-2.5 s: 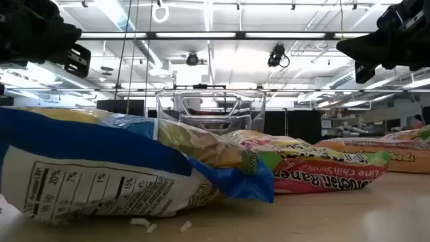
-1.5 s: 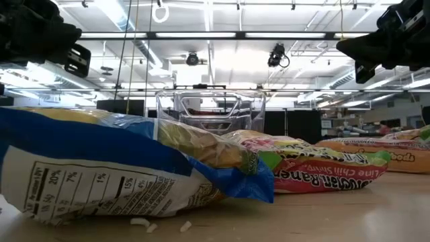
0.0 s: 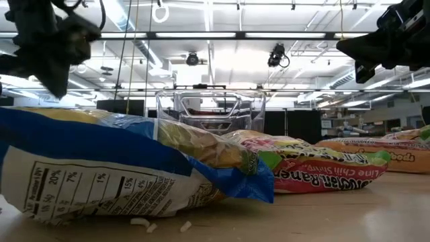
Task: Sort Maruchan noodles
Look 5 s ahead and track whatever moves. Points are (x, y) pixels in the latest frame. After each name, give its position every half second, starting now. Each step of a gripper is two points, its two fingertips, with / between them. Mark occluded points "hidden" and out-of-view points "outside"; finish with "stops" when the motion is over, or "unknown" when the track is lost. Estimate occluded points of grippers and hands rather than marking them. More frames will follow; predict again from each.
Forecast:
large blue and yellow food bag: (121, 163) (121, 163) (121, 163) (121, 164) (120, 164) (116, 165) (104, 169) stops
clear plastic bin: (211, 121) (211, 121) (211, 121) (211, 121) (211, 121) (211, 121) (220, 122) stops
orange ramen packet: hidden hidden hidden hidden hidden hidden (96, 105) (129, 55) (126, 63) hidden hidden
robot's left gripper: (58, 99)/(61, 97) (27, 134)/(48, 134) (68, 137)/(88, 133) (47, 142)/(72, 139) (76, 158)/(99, 147) (81, 159)/(95, 151) (100, 115)/(101, 115) (128, 34)/(128, 34) (122, 59)/(122, 59) (118, 99)/(118, 99) (117, 116)/(116, 116)
robot's right gripper: (337, 47)/(336, 48) (337, 47)/(336, 48) (337, 47)/(336, 48) (337, 47)/(336, 48) (337, 47)/(336, 48) (337, 47)/(336, 48) (337, 47)/(336, 48) (337, 42)/(336, 43) (333, 24)/(333, 25) (292, 17)/(292, 17) (264, 30)/(267, 34)

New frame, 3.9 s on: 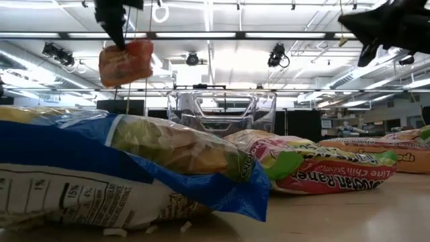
robot's left gripper: (123, 51)/(123, 51) (118, 92)/(118, 92) (115, 117)/(115, 117) (118, 117)/(118, 118) (116, 110)/(116, 112) (113, 91)/(114, 93) (125, 62)/(128, 62) (121, 39)/(124, 38) (127, 25)/(130, 23) (147, 0)/outside outside
robot's right gripper: (338, 19)/(338, 20) (301, 17)/(302, 17) (269, 27)/(270, 29) (254, 54)/(261, 58) (257, 63)/(264, 66) (262, 113)/(265, 112) (257, 141)/(260, 139) (269, 111)/(272, 113) (263, 141)/(269, 145) (263, 146)/(266, 148) (259, 101)/(259, 101)

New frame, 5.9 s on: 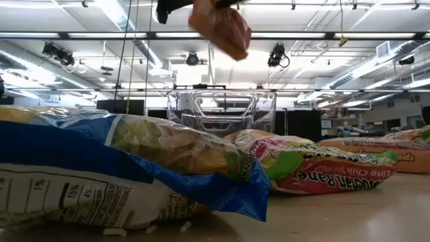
orange ramen packet: (220, 27) (190, 42) (160, 57) (130, 73) (124, 99) (119, 114) (114, 122) hidden hidden hidden hidden
robot's left gripper: outside (196, 28)/(200, 13) (202, 35)/(203, 31) (123, 67)/(122, 68) (112, 101)/(111, 102) (115, 111)/(114, 111) (110, 115)/(109, 118) (110, 119)/(109, 121) (110, 117)/(112, 122) (109, 90)/(117, 93) (140, 30)/(148, 12)
robot's right gripper: (218, 7)/(218, 7) (208, 11)/(208, 11) (202, 7)/(204, 8) outside outside/(225, 3) (217, 7)/(227, 13) (217, 6)/(228, 13) (217, 6)/(227, 13) (238, 8)/(246, 15) (306, 56)/(308, 56) (362, 114)/(363, 116)

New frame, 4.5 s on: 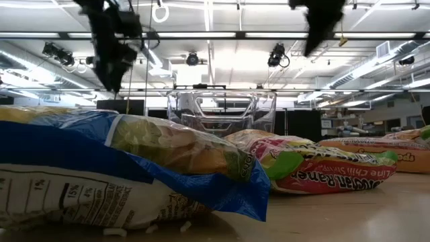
orange ramen packet: (380, 155) (380, 155) (377, 154) (347, 125) (286, 60) (237, 39) (215, 38) (206, 34) (148, 48) (112, 81) (109, 108)
robot's left gripper: (109, 90)/(117, 93) (140, 30)/(148, 12) outside outside outside (202, 3)/outside (209, 35)/(213, 17) (212, 33)/(213, 25) (164, 40)/(163, 41) (114, 80)/(110, 81) (114, 113)/(109, 115)
robot's right gripper: (306, 56)/(308, 56) (362, 114)/(363, 116) (367, 147)/(369, 152) (342, 132)/(342, 133) (289, 27)/(289, 27) (235, 26)/(235, 25) (216, 25)/(216, 25) (206, 12)/(205, 11) outside outside (239, 23)/(243, 24)

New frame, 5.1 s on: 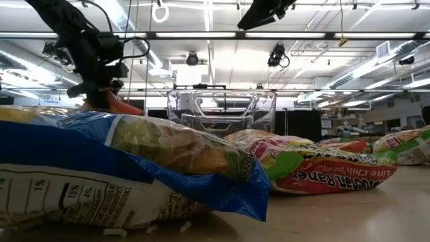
orange ramen packet: (110, 113) (102, 121) hidden hidden hidden hidden hidden hidden hidden hidden hidden
robot's left gripper: (117, 116)/(112, 118) (113, 121)/(107, 125) (97, 123)/(91, 127) (109, 122)/(105, 123) (114, 117)/(111, 118) (111, 108)/(108, 110) (83, 115)/(89, 115) (79, 135)/(81, 135) (103, 147)/(104, 147) (95, 137)/(98, 137) (90, 103)/(100, 100)
robot's right gripper: (238, 25)/(243, 26) (238, 28)/(245, 30) (238, 29)/(245, 31) (239, 30)/(244, 31) (245, 40)/(250, 39) (245, 39)/(250, 40) (243, 39)/(249, 44) (244, 36)/(249, 42) (249, 41)/(254, 46) (294, 79)/(301, 79) (333, 132)/(336, 126)

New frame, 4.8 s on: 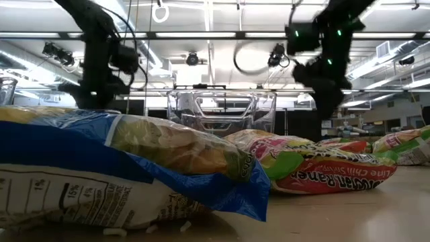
red-orange ramen packet: (340, 148) (327, 141) (314, 133) (271, 91) (223, 55) (198, 60) (196, 59) (195, 57) (177, 61) (127, 82) (91, 103)
robot's left gripper: (86, 121)/(94, 122) (115, 62)/(122, 54) (133, 16)/(136, 3) (141, 10)/outside (166, 18)/(175, 2) (180, 43)/(194, 37) (185, 44)/(197, 36) (189, 51)/(199, 45) (184, 52)/(187, 52) (107, 76)/(104, 76) (93, 112)/(89, 111)
robot's right gripper: (319, 121)/(325, 118) (331, 148)/(334, 141) (322, 142)/(322, 142) (269, 56)/(269, 56) (226, 43)/(226, 43) (200, 39)/(200, 39) (196, 32)/(196, 32) (192, 33)/(192, 33) (192, 13)/(196, 22) outside/(248, 3) outside/(276, 1)

